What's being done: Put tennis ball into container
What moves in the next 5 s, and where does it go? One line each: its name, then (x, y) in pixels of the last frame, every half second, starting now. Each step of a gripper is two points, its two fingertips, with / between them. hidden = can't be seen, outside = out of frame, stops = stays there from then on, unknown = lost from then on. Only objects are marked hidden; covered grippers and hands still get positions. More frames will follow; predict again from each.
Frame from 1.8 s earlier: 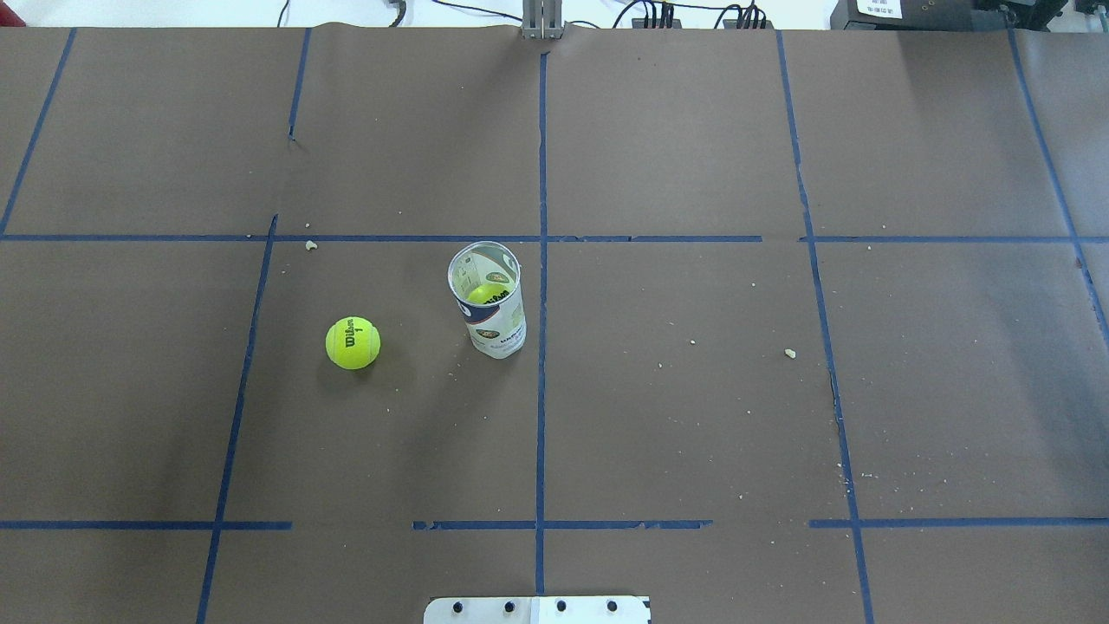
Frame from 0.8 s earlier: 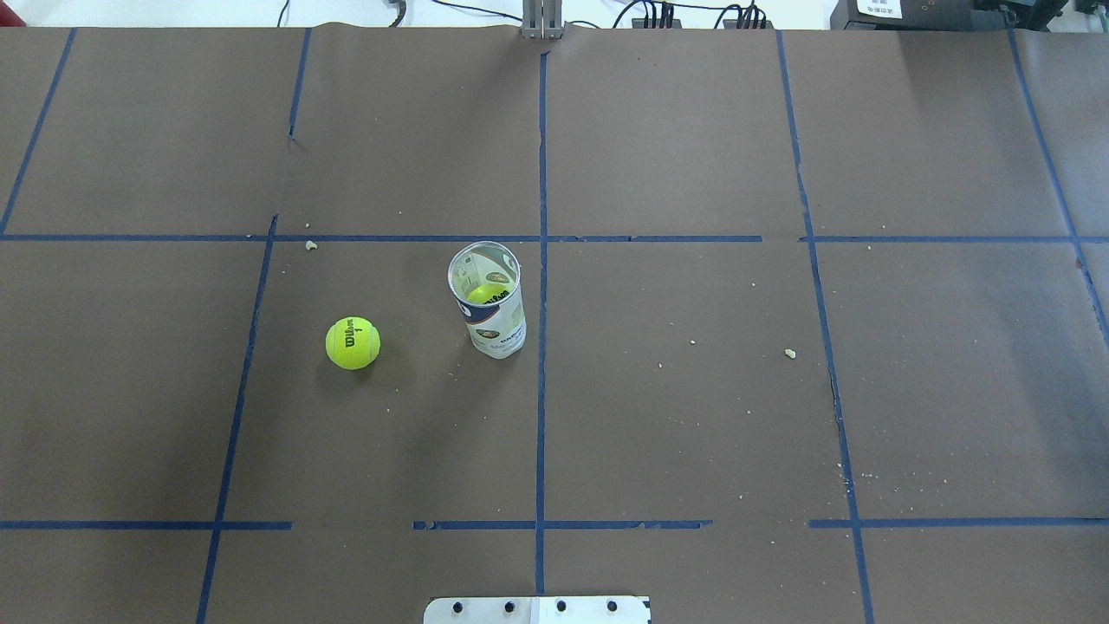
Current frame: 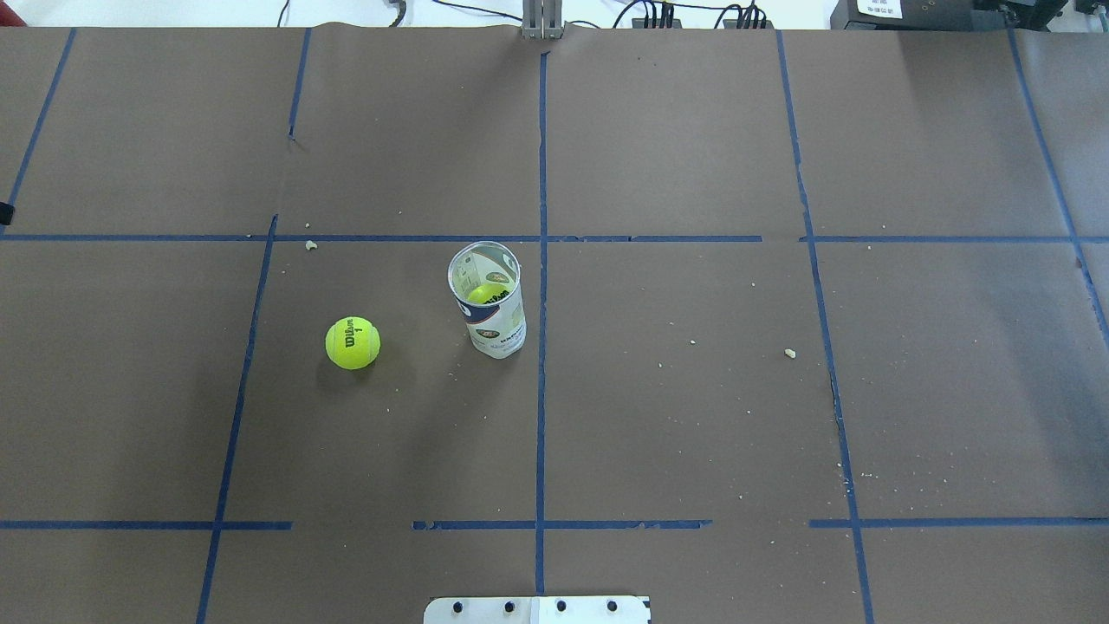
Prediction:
yellow tennis ball: (352, 343) (352, 343) (352, 343) (352, 343) (352, 343) (352, 343) (352, 340) (349, 281) (373, 226) (456, 247) (489, 268)
robot's left gripper: (4, 223)/(67, 225) (237, 296)/(304, 285) (311, 340)/(377, 328) (315, 347)/(380, 335) (316, 347)/(381, 336) (319, 347)/(381, 336) (333, 346)/(377, 338) (331, 305)/(377, 288) (368, 233)/(412, 196) (453, 258)/(492, 215) (469, 290)/(507, 249)

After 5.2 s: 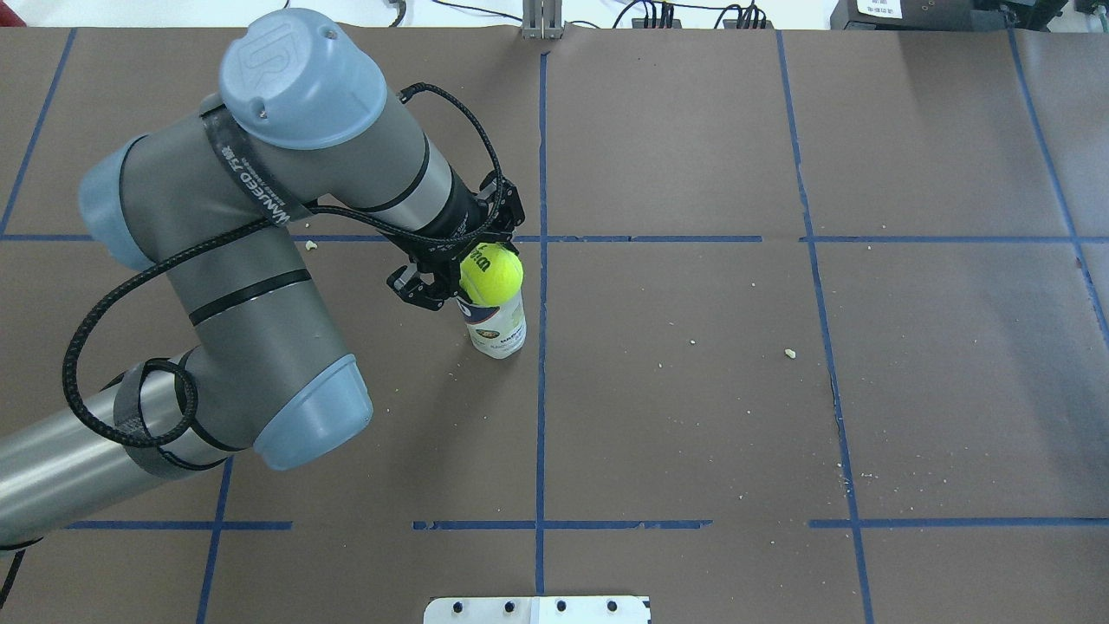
robot's left gripper: (468, 292)/(507, 252) (461, 294)/(501, 255) (449, 298)/(508, 241) (402, 258)/(463, 204) (222, 179)/(297, 152) outside/(6, 181) outside outside outside outside outside

